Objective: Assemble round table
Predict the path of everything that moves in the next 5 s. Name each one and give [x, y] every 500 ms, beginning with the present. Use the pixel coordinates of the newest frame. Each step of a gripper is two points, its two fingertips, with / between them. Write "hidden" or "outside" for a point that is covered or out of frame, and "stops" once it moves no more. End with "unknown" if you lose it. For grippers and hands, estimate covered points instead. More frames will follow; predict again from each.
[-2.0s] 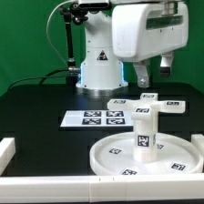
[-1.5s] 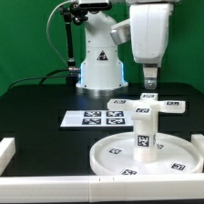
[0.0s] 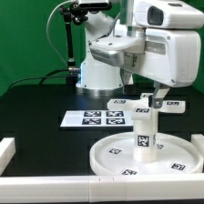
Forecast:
white cross-shaped table base: [146, 106] [146, 106] [146, 107] [146, 107] [146, 107] [146, 107] [145, 106] [141, 105] stops
white cylindrical table leg: [145, 138] [145, 138] [145, 138] [145, 138] [145, 138] [145, 138] [144, 137] [140, 135] stops
white round tabletop: [146, 158] [146, 158] [146, 158] [146, 158] [146, 158] [146, 158] [144, 158] [141, 154] stops
gripper: [153, 106]/[130, 95] [153, 108]/[131, 97] [153, 108]/[131, 97] [156, 107]/[134, 97] [160, 108]/[137, 97] [158, 111]/[135, 99] [152, 108]/[136, 100] [144, 103]/[143, 103] [143, 102]/[143, 102] [150, 106]/[133, 96] [146, 108]/[129, 96]

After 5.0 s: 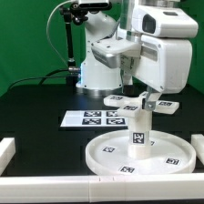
white cross-shaped table base: [141, 105] [141, 104] [142, 105] [140, 105] [139, 105] [138, 104] [137, 104] [138, 104] [142, 105] [144, 105] [144, 106]
white cylindrical table leg: [140, 135] [140, 135] [141, 136] [138, 136] [137, 136] [136, 135] [135, 134] [136, 134] [141, 135] [143, 136] [144, 136]
white round tabletop: [141, 154] [141, 154] [142, 155] [139, 156] [138, 156] [137, 155] [136, 154] [137, 154] [142, 155] [145, 156] [145, 156]
gripper: [146, 108]/[129, 96] [146, 111]/[129, 98] [147, 109]/[136, 100] [143, 109]/[132, 100] [140, 109]/[135, 100] [132, 107]/[142, 99] [128, 106]/[146, 100] [125, 105]/[148, 101] [129, 104]/[154, 103] [133, 104]/[159, 105] [128, 91]/[164, 91]

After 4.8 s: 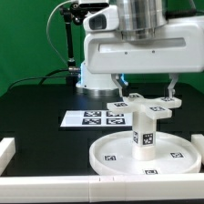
gripper: [129, 96]/[164, 97] [128, 94]/[165, 92] [130, 96]/[164, 90] [135, 96]/[156, 87] [139, 102]/[153, 91] [137, 109]/[150, 98] [137, 111]/[148, 101] [137, 110]/[149, 102] [134, 109]/[153, 103] [134, 107]/[159, 105] [135, 106]/[159, 107]

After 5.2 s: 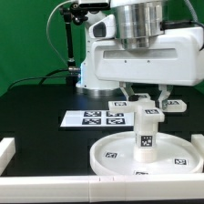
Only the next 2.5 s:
gripper: [136, 106]/[158, 108] [135, 105]/[160, 109] [133, 96]/[166, 97] [131, 98]/[170, 95] stops

